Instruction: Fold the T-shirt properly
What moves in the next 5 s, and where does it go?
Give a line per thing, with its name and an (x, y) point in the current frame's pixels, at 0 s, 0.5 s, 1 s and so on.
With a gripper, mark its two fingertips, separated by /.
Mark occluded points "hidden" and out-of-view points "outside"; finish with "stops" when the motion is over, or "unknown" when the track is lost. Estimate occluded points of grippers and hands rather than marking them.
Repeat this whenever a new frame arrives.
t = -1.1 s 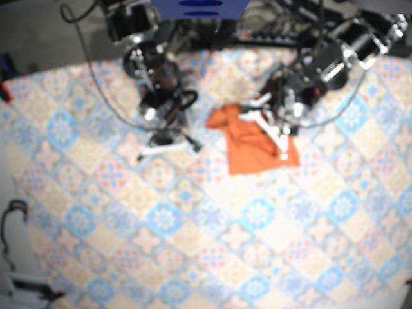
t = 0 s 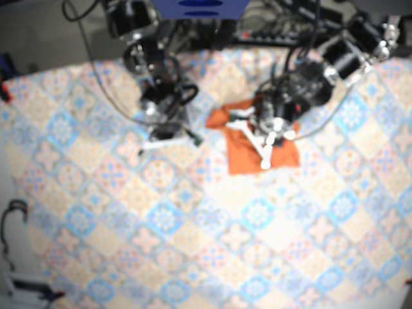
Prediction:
robot's left gripper: (279, 139)/(280, 138) (263, 154)/(263, 154) (258, 171)/(258, 170) (264, 154)/(264, 154) (261, 172)/(260, 171) (318, 148)/(317, 147) (352, 54)/(351, 54) outside (301, 17)/(300, 17) (257, 26)/(257, 26) (256, 22)/(255, 22)
robot's right gripper: (164, 130)/(162, 131) (164, 129)/(162, 130) (164, 128)/(163, 130) (165, 127)/(163, 129) (165, 126)/(163, 127) (157, 108)/(155, 110) (127, 31)/(125, 33) outside outside (173, 0)/outside (182, 6)/(181, 5)

